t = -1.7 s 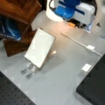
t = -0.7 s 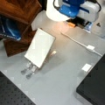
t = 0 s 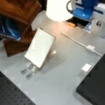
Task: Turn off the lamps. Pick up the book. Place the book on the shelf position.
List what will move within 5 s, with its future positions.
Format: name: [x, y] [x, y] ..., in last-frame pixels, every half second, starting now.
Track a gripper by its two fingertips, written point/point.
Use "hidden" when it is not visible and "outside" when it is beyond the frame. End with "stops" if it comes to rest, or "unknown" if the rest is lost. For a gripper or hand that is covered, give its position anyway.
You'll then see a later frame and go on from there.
gripper: [84, 19]/[97, 24] [91, 22]/[103, 28] [94, 24]/outside [94, 26]/outside [97, 28]/[103, 31] [99, 31]/[99, 31] [98, 34]/[98, 34] [98, 36]/[98, 36] [96, 42]/[96, 42] [96, 44]/[96, 44] [96, 46]/[96, 46]

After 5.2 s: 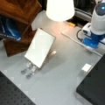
gripper: [95, 47]/[96, 47] [95, 48]/[95, 48] [95, 49]/[95, 49] [94, 49]/[94, 49] [96, 43]/[96, 43] [95, 40]/[95, 40] [95, 36]/[96, 36] [95, 34]/[97, 36] [91, 30]/[101, 35] [86, 29]/[98, 35] [81, 28]/[93, 35]

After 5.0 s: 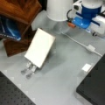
gripper: [81, 28]/[93, 35] [76, 30]/[88, 37] [66, 32]/[78, 40] [58, 31]/[71, 39] [53, 32]/[66, 41] [50, 35]/[62, 45] [51, 36]/[62, 46] [49, 35]/[59, 44] [48, 36]/[58, 45] [46, 37]/[56, 45] [46, 37]/[55, 45]

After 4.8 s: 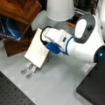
cream-colored book: [40, 48] [40, 48] [40, 48] [40, 48] [40, 48] [40, 48] [40, 48] [40, 47] [39, 46] [37, 43] [36, 39]
gripper: [46, 36]/[56, 44] [46, 38]/[55, 45] [46, 38]/[55, 45] [47, 37]/[55, 43] [47, 38]/[55, 44] [48, 38]/[54, 43] [50, 39]/[52, 41] [50, 40]/[51, 40] [49, 38]/[50, 38] [47, 35]/[48, 35] [45, 31]/[45, 31]

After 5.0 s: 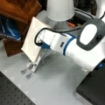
cream-colored book: [36, 39] [36, 32] [36, 24] [36, 18] [36, 13] [36, 8] [35, 2] [32, 0] [31, 0] [31, 0] [32, 4]
gripper: [45, 31]/[45, 31] [43, 26]/[44, 26] [43, 17]/[44, 17] [45, 6]/[46, 6] [47, 1]/[48, 2] outside outside outside outside outside outside

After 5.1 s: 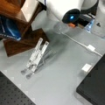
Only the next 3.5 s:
gripper: outside outside outside outside outside/[73, 8] [57, 10]/[72, 19] [57, 20]/[71, 27] [59, 27]/[73, 34]

